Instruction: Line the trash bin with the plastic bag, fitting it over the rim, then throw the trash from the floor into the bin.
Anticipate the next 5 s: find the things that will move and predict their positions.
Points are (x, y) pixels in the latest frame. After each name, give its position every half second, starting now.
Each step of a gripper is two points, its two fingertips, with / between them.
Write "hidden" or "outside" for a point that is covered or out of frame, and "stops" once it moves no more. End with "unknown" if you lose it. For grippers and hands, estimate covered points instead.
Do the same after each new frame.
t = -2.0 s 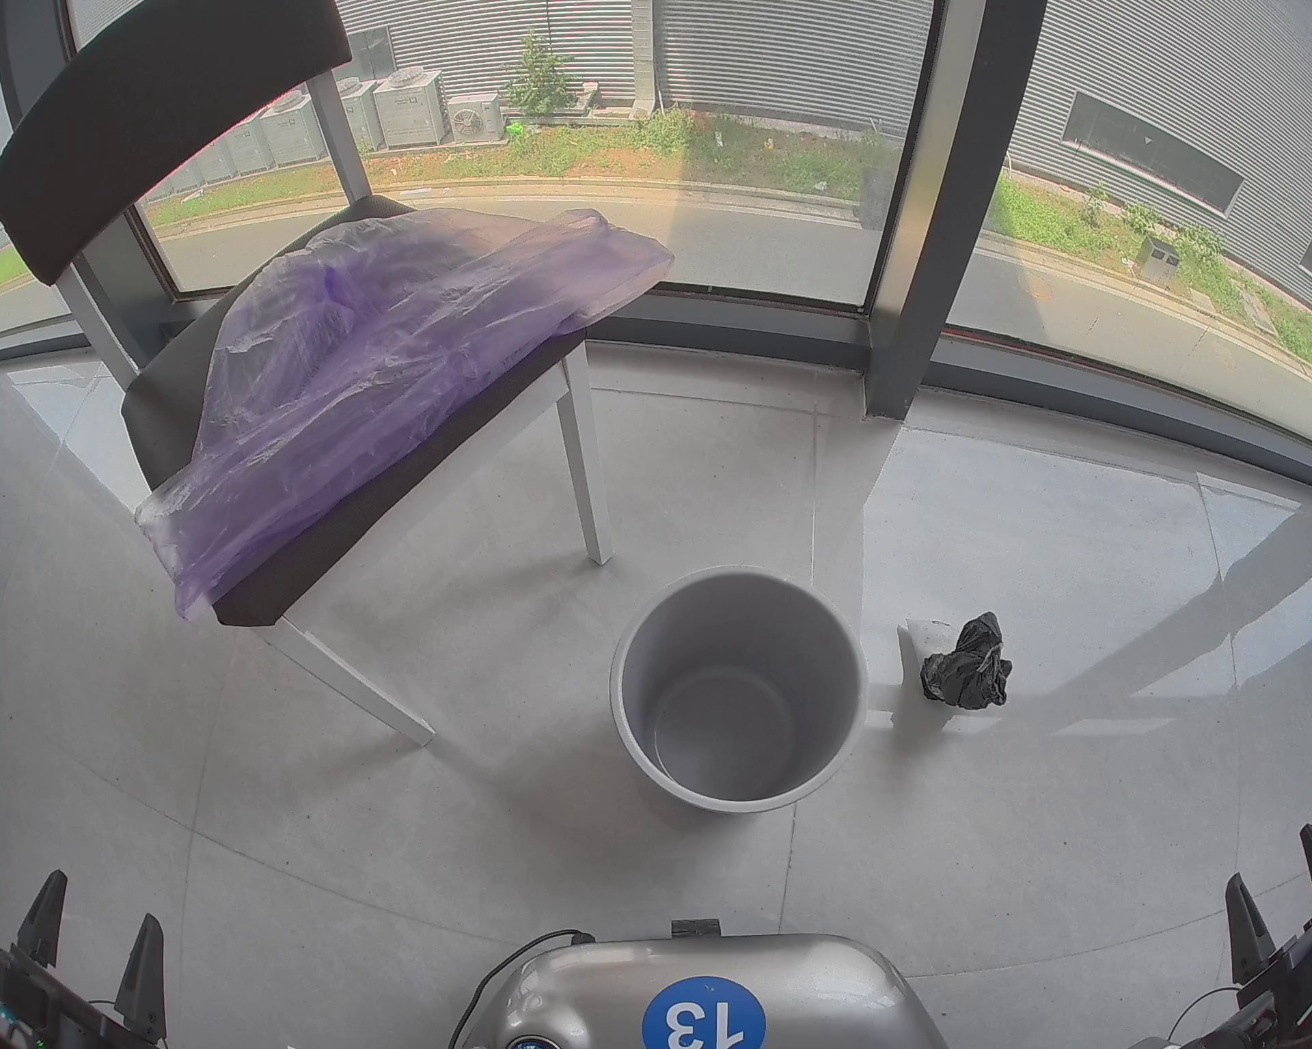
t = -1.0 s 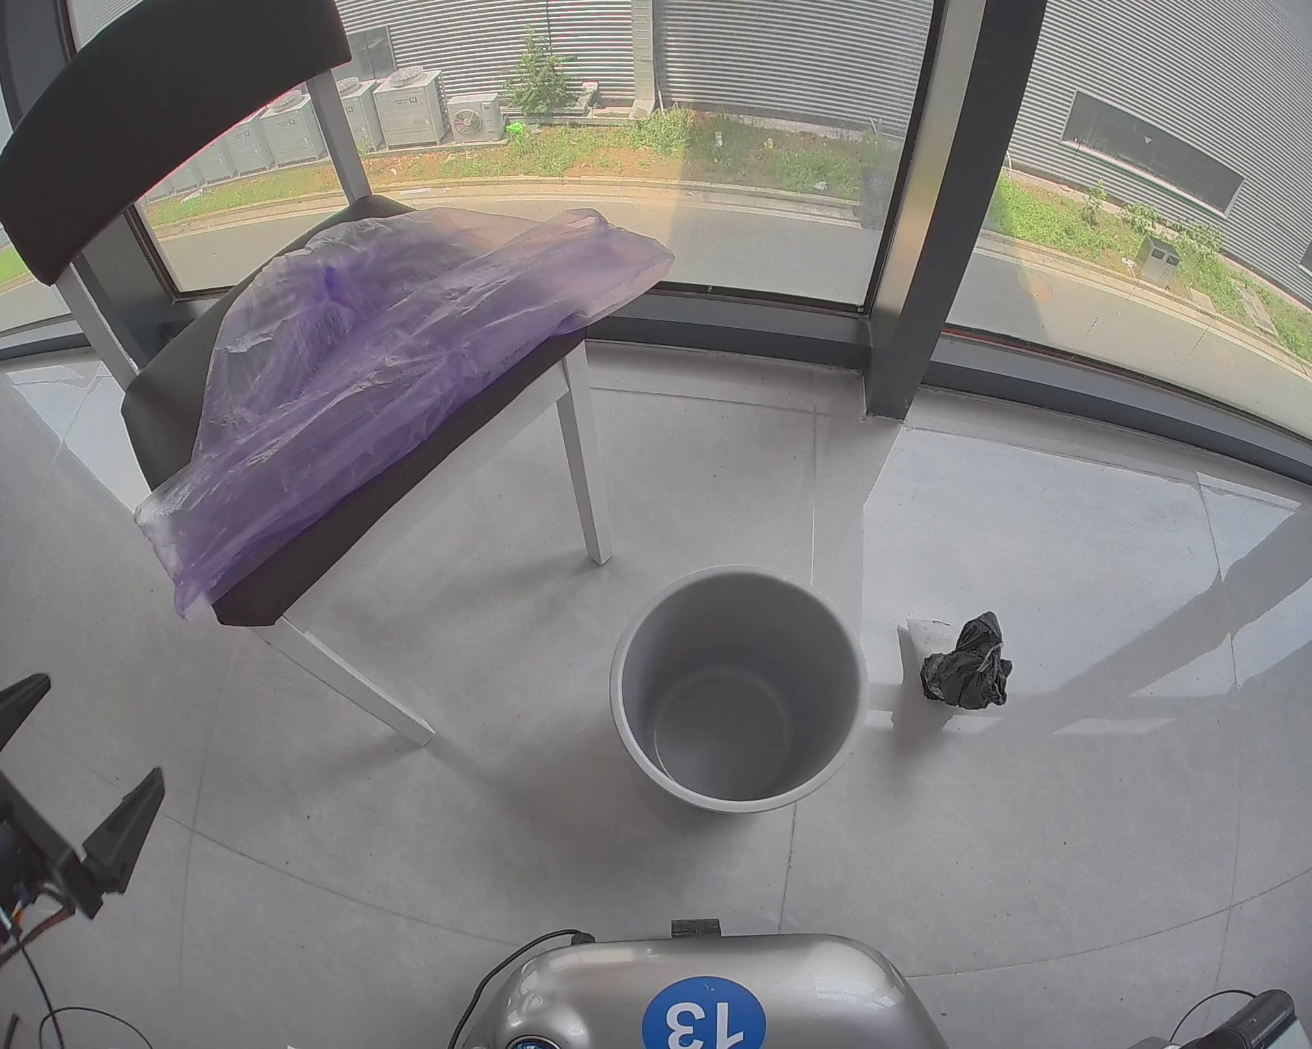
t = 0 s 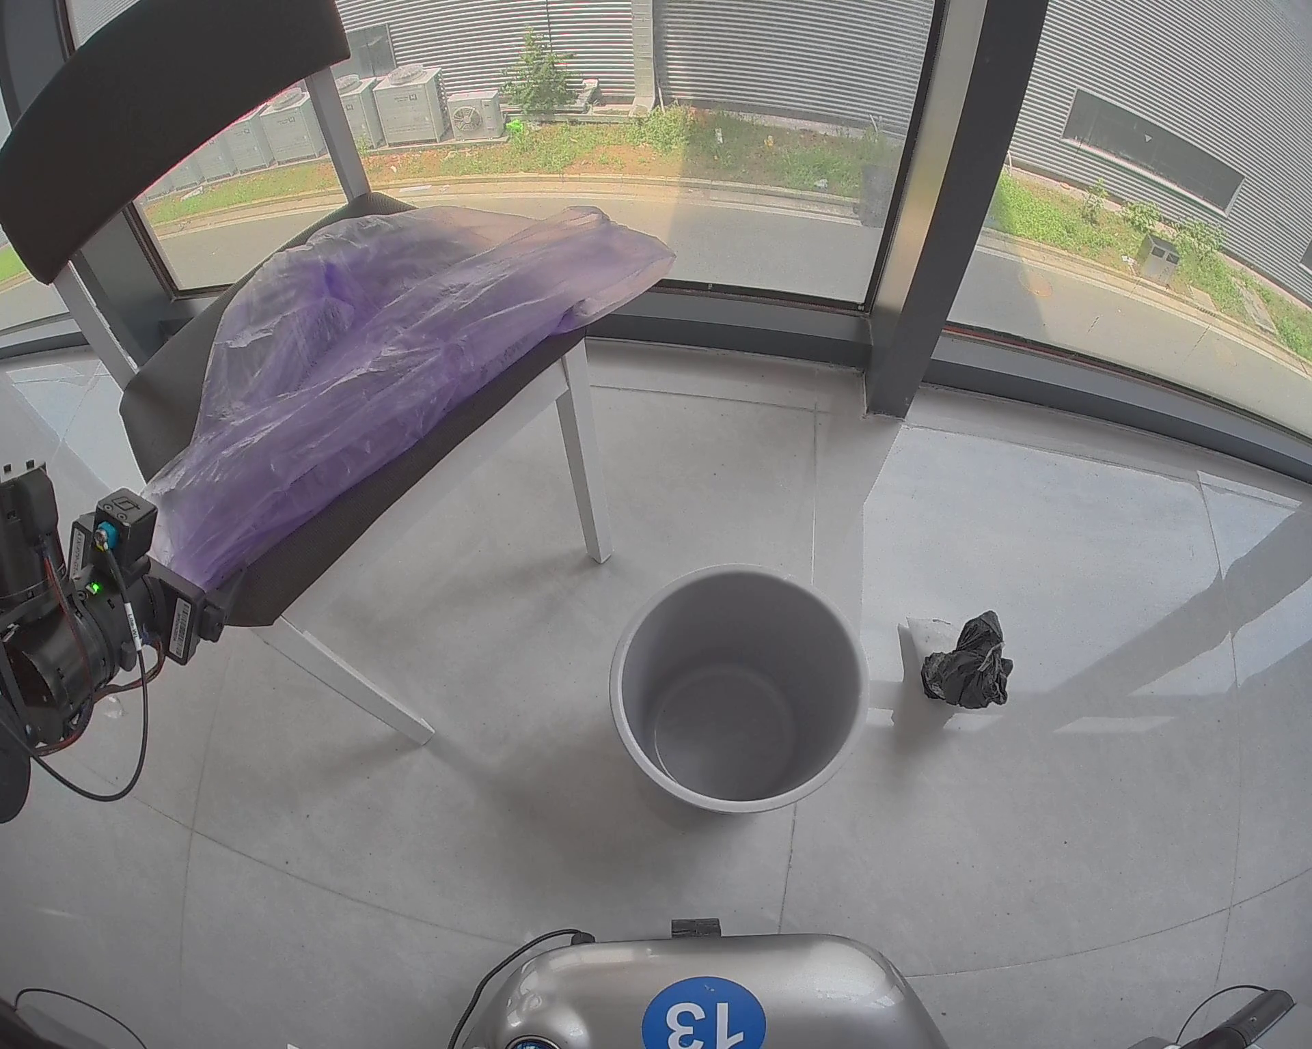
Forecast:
robot's left gripper: (145, 513)/(241, 575) (125, 514)/(222, 576) (121, 520)/(215, 578) (113, 509)/(206, 561) (118, 490)/(213, 534) (121, 503)/(217, 542) (131, 513)/(206, 544) (168, 536)/(173, 538) (153, 506)/(157, 506) (143, 452)/(148, 451) (167, 412)/(172, 412)

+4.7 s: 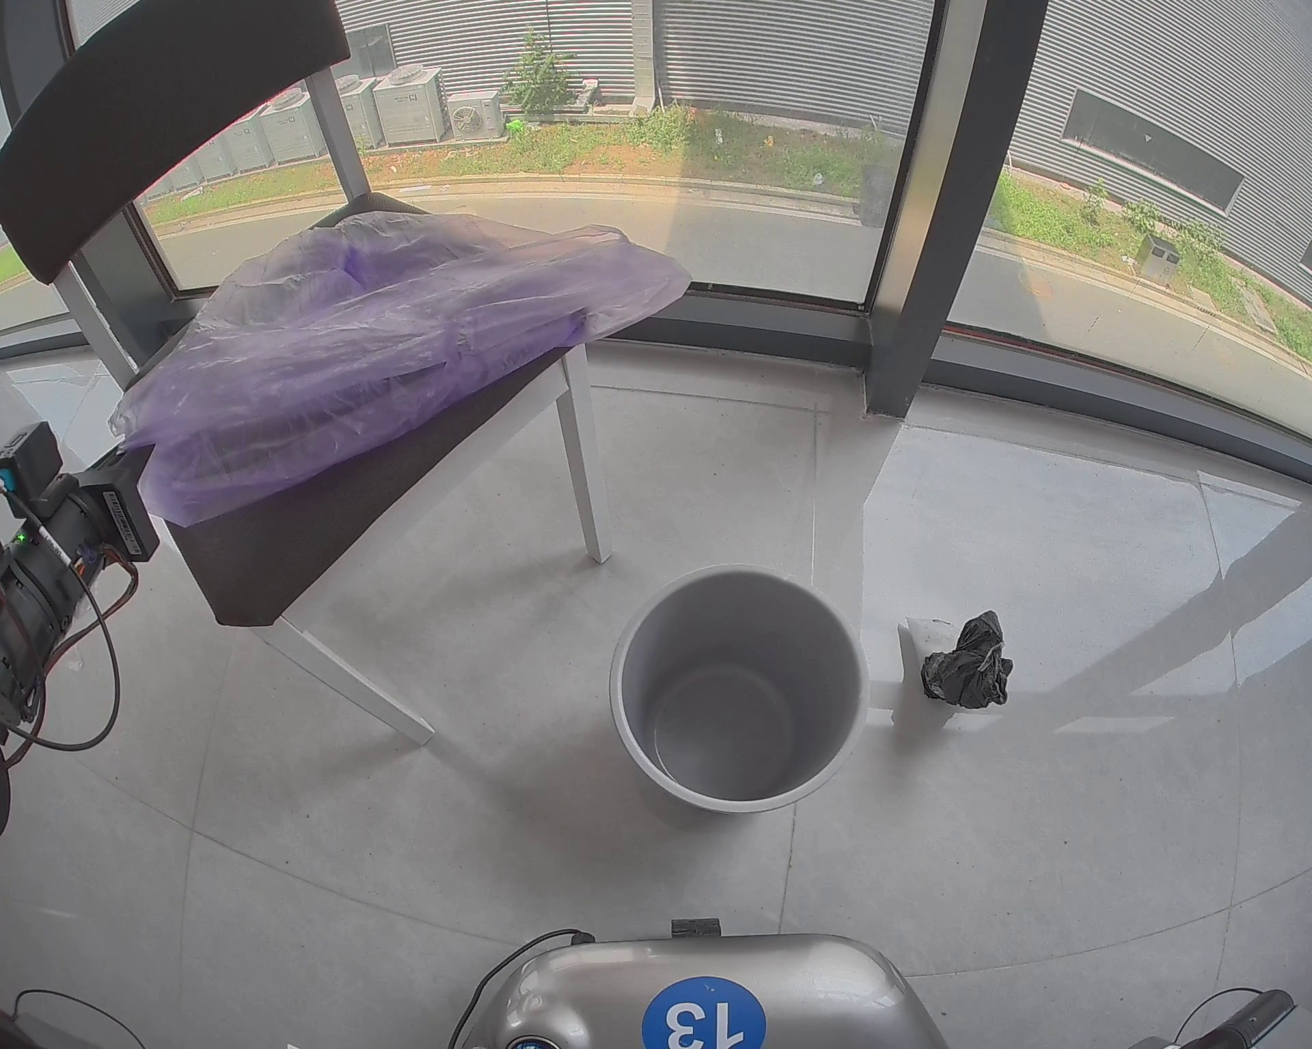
purple plastic bag: (371, 344) (390, 332) (412, 312) (425, 279) (436, 245) (448, 245) (467, 282) (465, 303) (445, 303) (424, 303) (420, 305)
robot's left gripper: (149, 435)/(153, 434) (176, 386)/(181, 386) (203, 296)/(207, 296) (220, 222)/(225, 221) (249, 119)/(254, 118) (268, 61)/(274, 59) outside outside outside outside outside
robot's right gripper: outside outside outside outside (1264, 438)/(1306, 430) (1135, 505)/(1194, 489) (1023, 580)/(1095, 554) (902, 660)/(990, 626) (752, 642)/(865, 623) (671, 585)/(791, 585) (653, 528)/(773, 547)

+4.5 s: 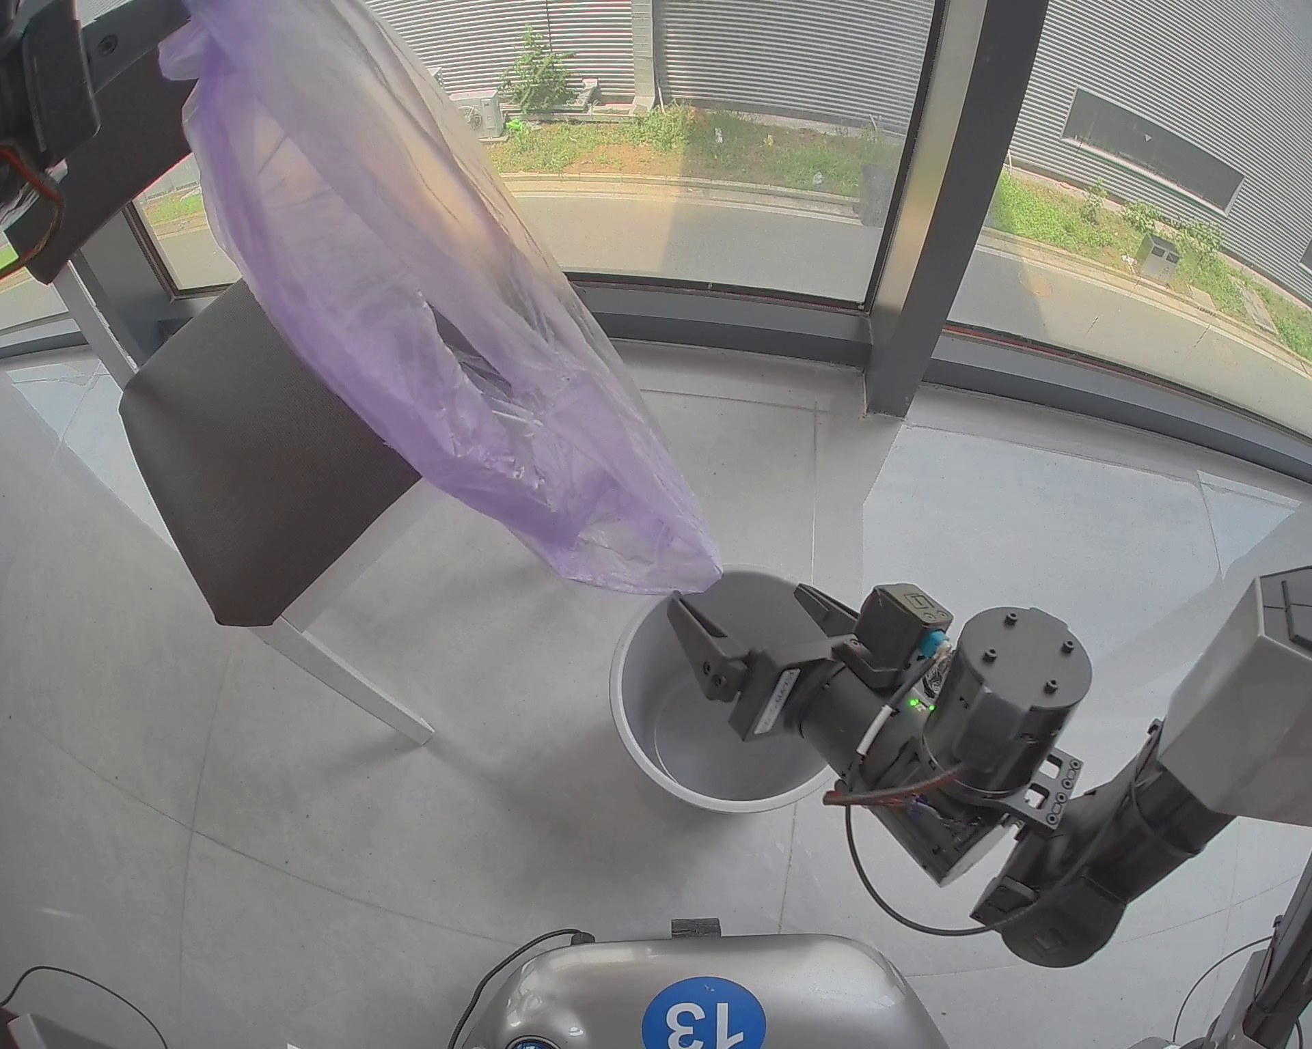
purple plastic bag: (424, 303) (420, 305) (415, 306) (432, 349) (483, 453) (533, 557) (596, 662) (649, 708) (680, 713) (704, 708) (724, 717)
robot's left gripper: outside outside outside outside (220, 43)/(226, 41) (213, 410)/(218, 412) (339, 514)/(345, 517) (523, 551)/(531, 554) (600, 590)/(608, 593) (629, 622)/(637, 626) (659, 640)/(666, 643)
robot's right gripper: (671, 585)/(791, 585) (653, 528)/(773, 547) (648, 519)/(768, 539) (704, 530)/(717, 532) (769, 559)/(774, 559) (911, 603)/(916, 603) (923, 744)/(927, 740) (853, 774)/(857, 769) (820, 721)/(825, 716) (812, 689)/(817, 686) (820, 695)/(825, 692)

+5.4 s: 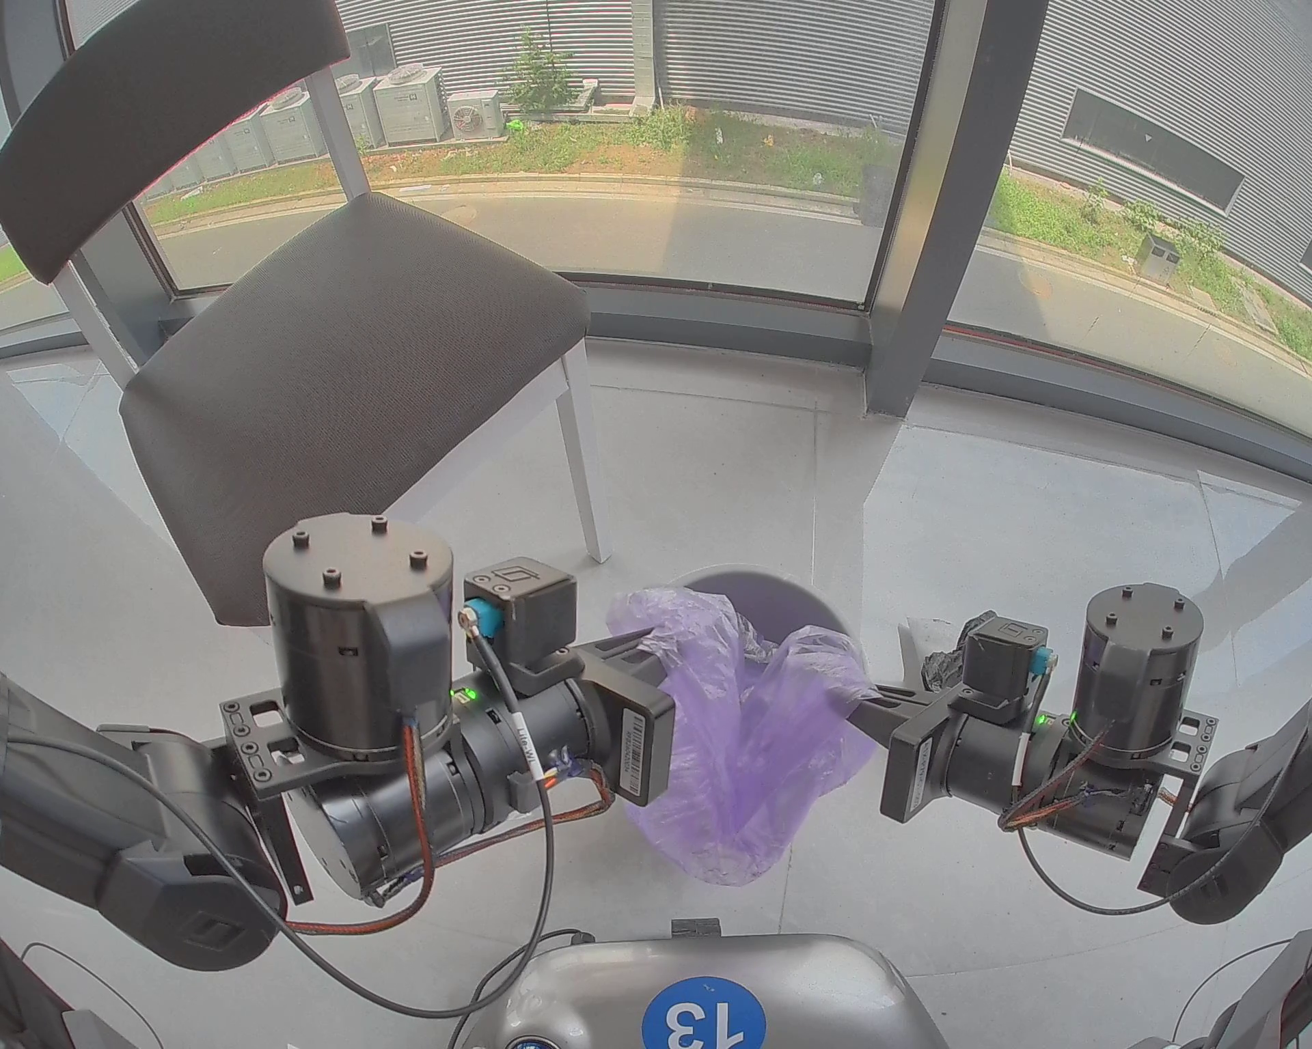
purple plastic bag: (738, 727) (738, 740) (738, 752) (734, 768) (731, 788) (726, 791) (728, 770) (730, 750) stops
robot's left gripper: (678, 649)/(685, 652) (632, 651)/(639, 652) (543, 680)/(549, 681) (498, 747)/(504, 749) (478, 769)/(484, 771) (498, 777)/(503, 778) (544, 728)/(549, 729) (535, 700)/(540, 700) (492, 722)/(497, 722) (478, 735)/(483, 735) (523, 710)/(528, 710)
robot's right gripper: (837, 694)/(841, 691) (901, 702)/(905, 700) (950, 704)/(954, 702) (972, 781)/(976, 779) (990, 813)/(994, 810) (954, 820)/(959, 818) (910, 755)/(914, 753) (941, 677)/(945, 677) (971, 704)/(974, 704) (976, 736)/(980, 736) (952, 726)/(956, 726)

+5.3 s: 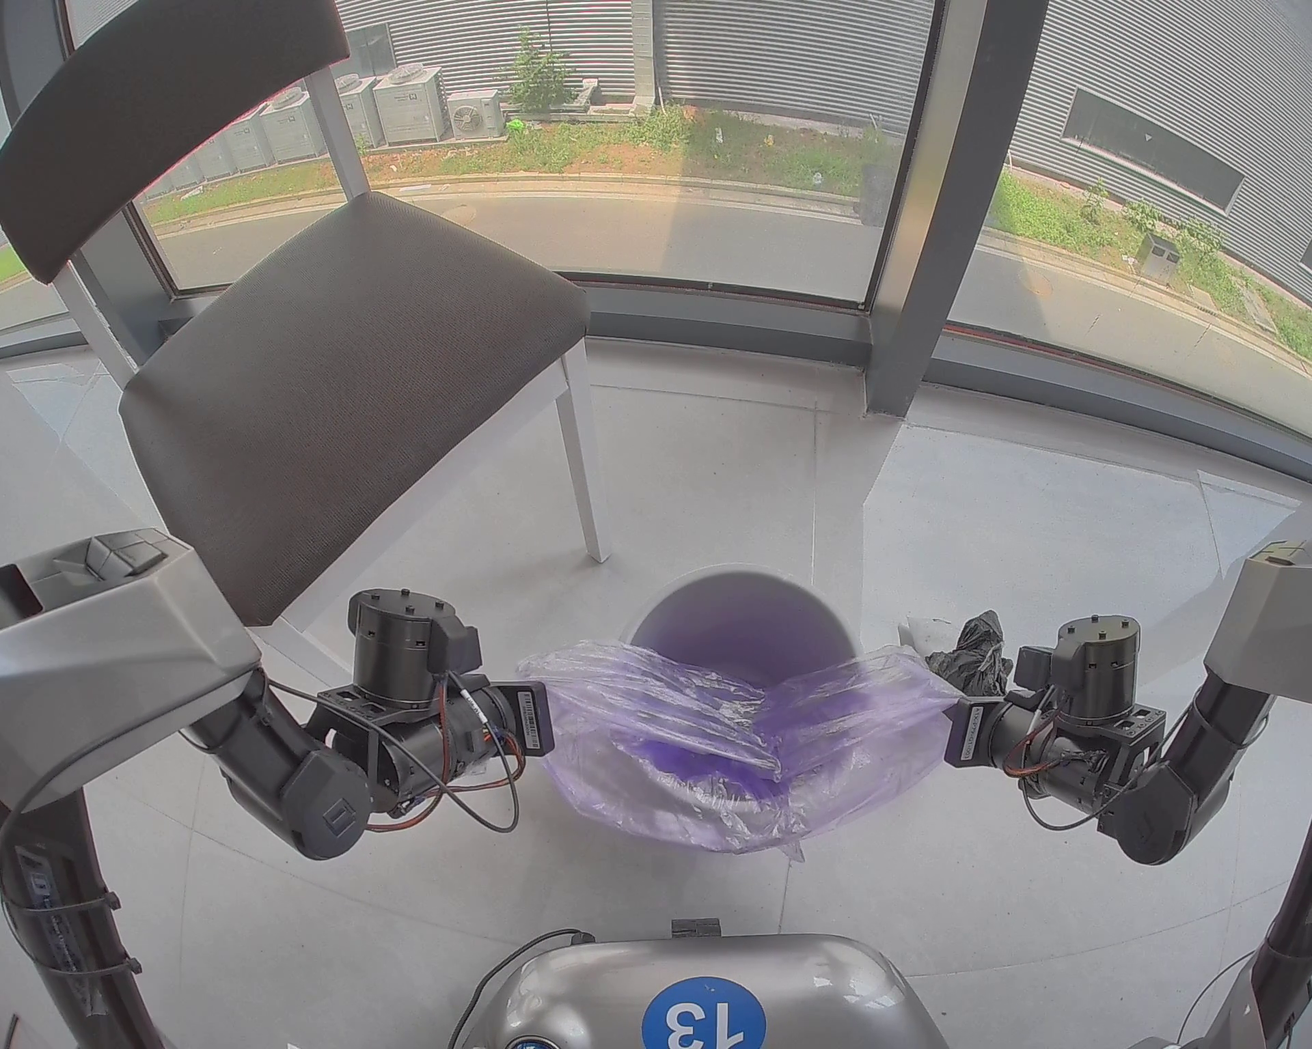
robot's left gripper: (539, 693)/(544, 693) (512, 698)/(517, 698) (515, 709)/(520, 709) (518, 715)/(523, 715) (517, 713)/(522, 713) (515, 714)/(519, 714) (515, 698)/(519, 698) (528, 704)/(532, 704) (493, 707)/(580, 704) (455, 753)/(534, 782) (440, 728)/(520, 759)
robot's right gripper: (944, 703)/(948, 703) (963, 733)/(967, 733) (955, 756)/(959, 756) (954, 768)/(958, 767) (933, 771)/(973, 768) (929, 776)/(1010, 761) (902, 767)/(992, 732) (763, 691)/(851, 591) (740, 769)/(804, 648) (725, 800)/(782, 683) (717, 814)/(771, 705)

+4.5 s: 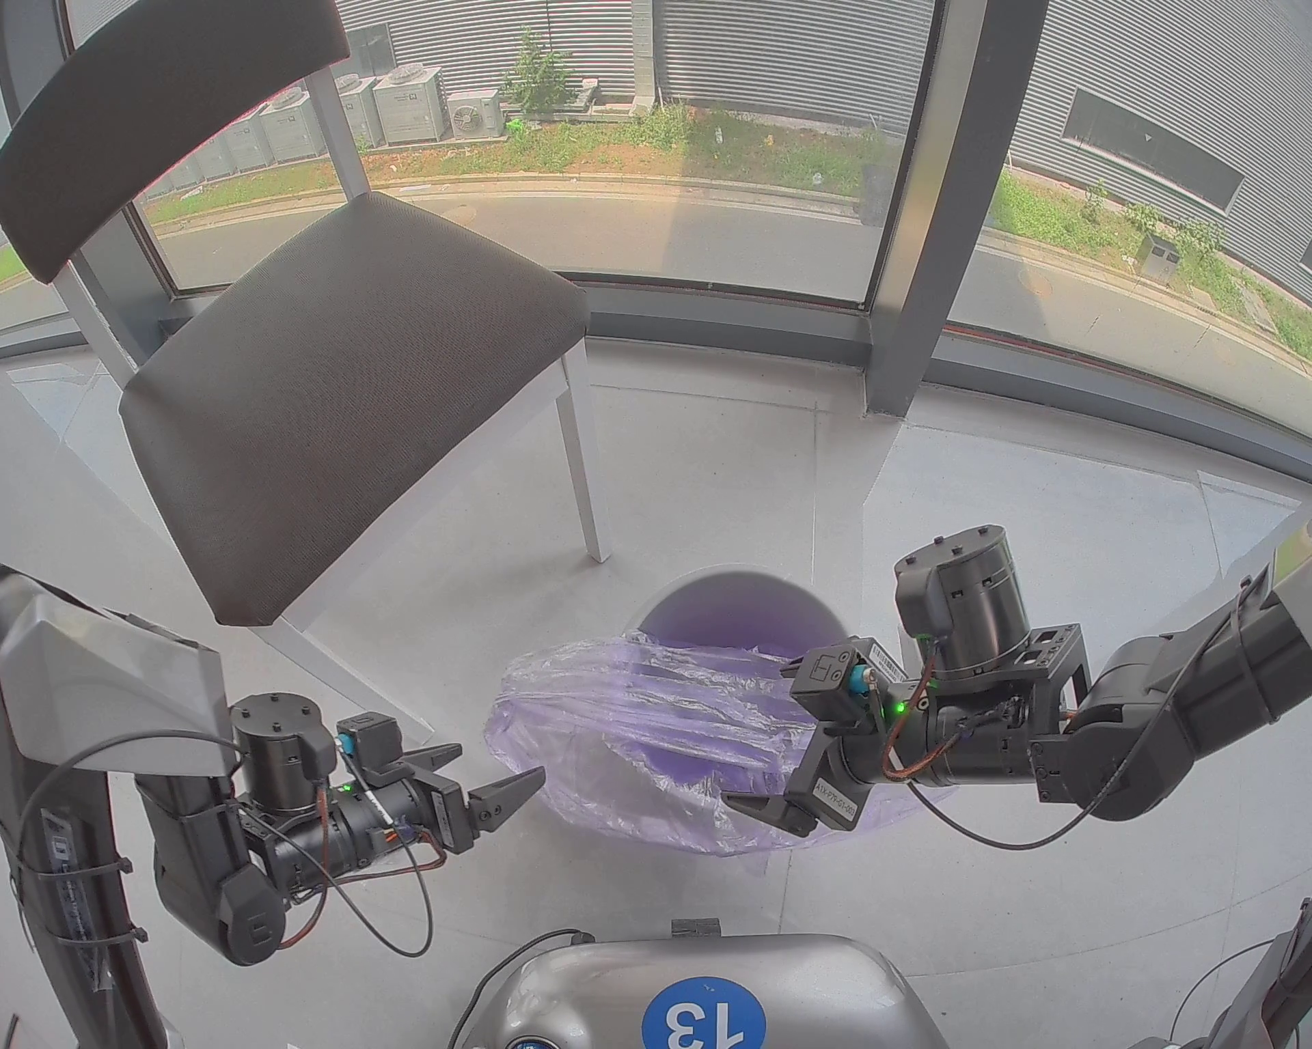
purple plastic bag: (724, 748) (724, 748) (724, 748) (724, 748) (724, 748) (724, 748) (725, 746) (733, 718) (739, 687) (738, 675) (736, 669)
robot's left gripper: (455, 753)/(534, 782) (440, 728)/(520, 759) (441, 723)/(522, 754) (442, 723)/(523, 753) (444, 725)/(526, 756) (446, 722)/(528, 754) (446, 721)/(530, 753) (446, 720)/(530, 752) (446, 724)/(530, 756) (445, 731)/(529, 764) (445, 734)/(529, 767)
robot's right gripper: (725, 800)/(782, 683) (717, 814)/(771, 705) (725, 787)/(781, 690) (726, 791)/(782, 698) (726, 797)/(781, 704) (750, 760)/(757, 748) (754, 740)/(757, 735) (774, 591)/(778, 587) (783, 516)/(787, 513) (781, 485)/(786, 482) (773, 463)/(778, 460)

